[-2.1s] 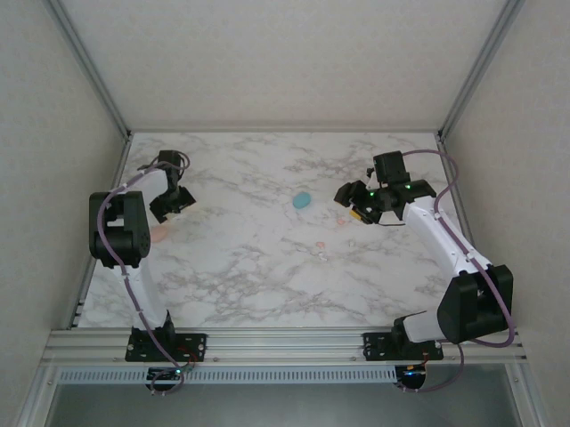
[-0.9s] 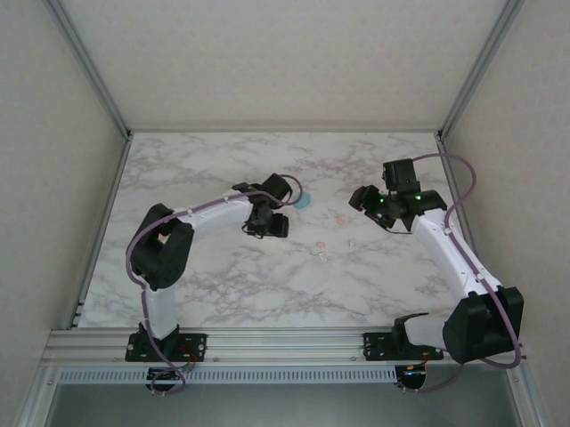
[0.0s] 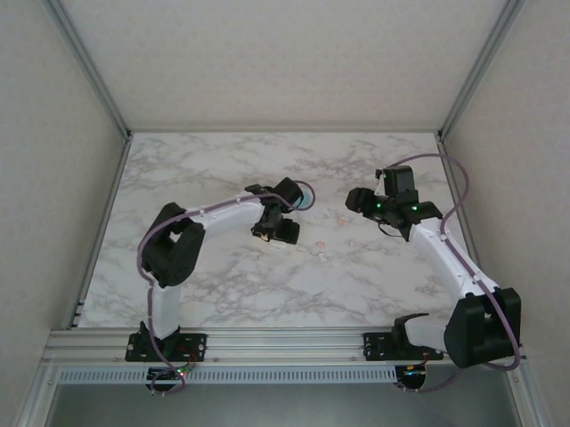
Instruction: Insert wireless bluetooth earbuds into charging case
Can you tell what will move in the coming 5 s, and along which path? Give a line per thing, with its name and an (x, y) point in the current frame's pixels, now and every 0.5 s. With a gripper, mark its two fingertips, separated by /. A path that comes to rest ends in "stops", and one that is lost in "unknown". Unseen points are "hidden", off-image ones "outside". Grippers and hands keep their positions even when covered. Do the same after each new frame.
white charging case: (279, 241) (279, 241) (279, 241) (279, 241) (281, 231) (291, 191) (302, 185) (302, 185) (297, 179) (292, 173) (289, 167)
robot's left gripper: (270, 232)/(292, 238) (212, 193)/(235, 188) (204, 196)/(226, 189) (202, 197)/(224, 190) (208, 194)/(228, 187) (250, 167)/(262, 167) (284, 176)/(292, 184) (294, 187)/(299, 193) (298, 189)/(300, 192) (290, 180)/(293, 184) (289, 167)/(291, 173)
robot's right gripper: (350, 200)/(365, 206) (296, 234)/(309, 224) (281, 247)/(287, 231) (280, 249)/(284, 235) (281, 249)/(283, 238) (296, 198)/(303, 184) (301, 194)/(308, 180) (299, 195)/(306, 181) (298, 195)/(305, 181) (325, 170)/(341, 158) (305, 171)/(315, 167)

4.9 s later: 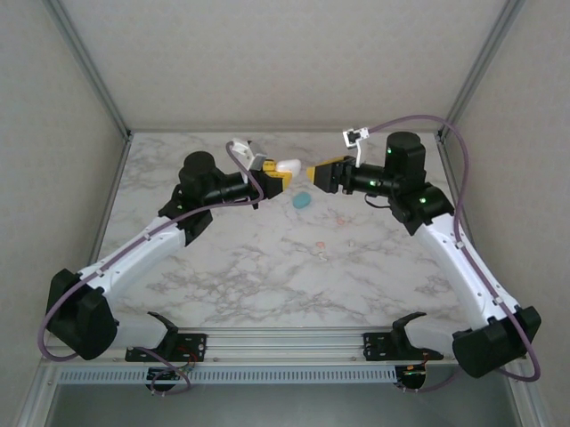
robot's left gripper: (288, 168)/(291, 173) (290, 165)/(293, 171) (291, 167)/(293, 172) (286, 171)/(289, 176) (280, 170)/(283, 174) stops
robot's right gripper: (308, 171)/(318, 166) (299, 167)/(309, 165) (297, 156)/(308, 154) (334, 152)/(349, 152) (352, 224)/(363, 229) (346, 236)/(356, 238) (357, 247)/(363, 248) (364, 250)/(374, 253) (355, 238)/(366, 245) (345, 230)/(356, 235) (353, 230)/(364, 234)

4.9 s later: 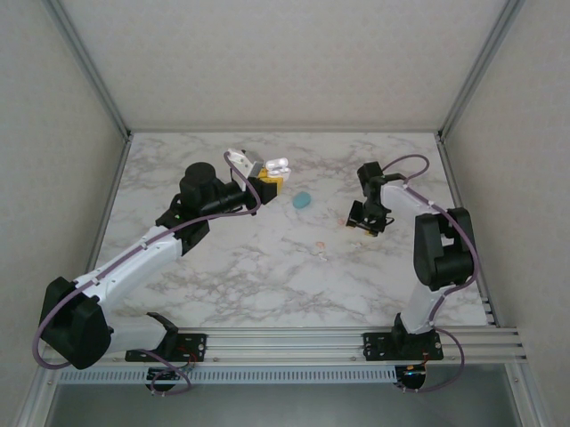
white earbud: (358, 246) (356, 245) (346, 245) (346, 245) (346, 245) (346, 246) (346, 247) hidden hidden hidden hidden
robot's right gripper: (353, 228)/(365, 232) (350, 238)/(361, 242) (338, 240)/(349, 242) (335, 235)/(349, 236) (342, 237)/(354, 240) (340, 245)/(351, 247) (341, 245)/(349, 247) (340, 234)/(347, 235) (319, 163)/(327, 162) (298, 157)/(306, 154) (289, 159)/(296, 156)

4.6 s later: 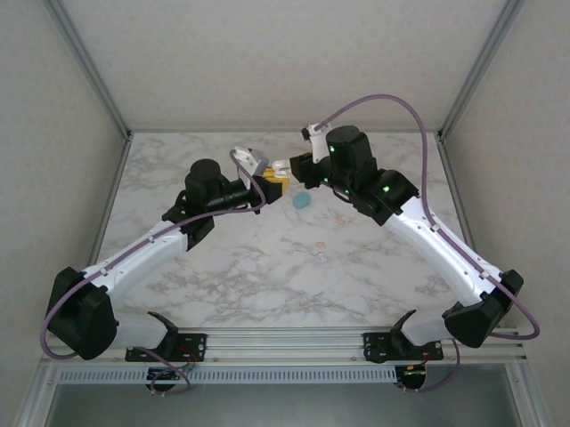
white charging case: (284, 170) (284, 170) (283, 169) (283, 169) (282, 168) (274, 164) (269, 162) stops
white earbud: hidden hidden hidden hidden (289, 168) (280, 165) (275, 163) stops
robot's left gripper: (285, 174)/(288, 179) (285, 172)/(289, 177) (285, 171)/(289, 175) (285, 171)/(289, 176) (285, 171)/(288, 176) (272, 168)/(276, 173) stops
robot's right gripper: (293, 158)/(301, 155) (290, 159)/(297, 155) (283, 165)/(293, 159) (280, 168)/(298, 160) (307, 154)/(325, 153) (333, 224)/(347, 225) (317, 247)/(331, 244) (315, 248)/(329, 245) (315, 253)/(326, 249) stops

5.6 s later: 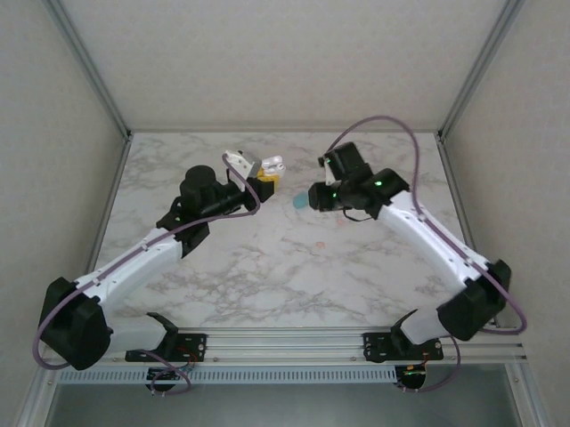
white charging case: (273, 167) (281, 165) (283, 165) (283, 165) hidden hidden hidden hidden hidden (285, 163) (286, 162)
robot's left gripper: (273, 171)/(277, 175) (283, 168)/(287, 173) (285, 167)/(289, 171) (285, 164)/(288, 168) (284, 163)/(288, 167) (285, 164)/(289, 168) stops
robot's right gripper: (313, 198)/(322, 197) (298, 149)/(305, 149) (283, 147)/(290, 148) (276, 153)/(283, 154) (273, 157)/(280, 157) (275, 158)/(284, 158) (276, 158)/(283, 158) (273, 156)/(283, 156) (276, 153)/(288, 151) (289, 166)/(303, 163) (282, 170)/(296, 168)

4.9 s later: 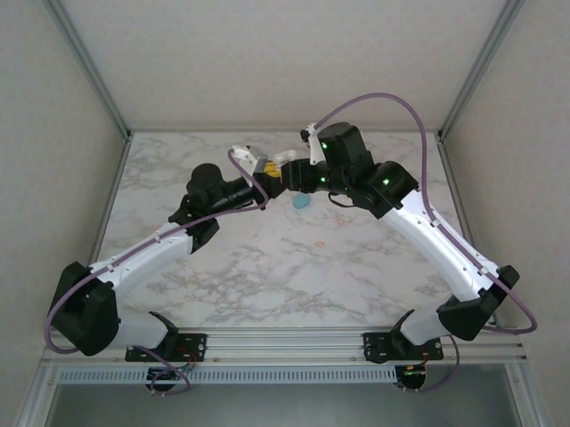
white charging case: (286, 162) (286, 164) (287, 172) (288, 180) (287, 184) (287, 185) (288, 186) (288, 186) hidden (292, 176) (294, 177)
white earbud: (281, 164) hidden hidden (282, 179) (282, 183) (283, 185) (283, 186) hidden hidden (288, 178) (289, 179)
robot's left gripper: (287, 166)/(291, 171) (287, 167)/(291, 172) (287, 173)/(290, 178) (288, 180)/(291, 185) (289, 182)/(292, 188) (290, 186)/(292, 192) (290, 186)/(292, 192) (291, 187)/(293, 193) (292, 185)/(294, 191) (292, 178)/(294, 184) (293, 180)/(295, 186)
robot's right gripper: (284, 171)/(298, 169) (283, 169)/(293, 168) (284, 168)/(292, 167) (288, 174)/(294, 172) (287, 185)/(293, 183) (286, 187)/(293, 185) (288, 190)/(295, 187) (287, 187)/(294, 185) (284, 185)/(293, 182) (294, 166)/(309, 162) (298, 147)/(314, 148)

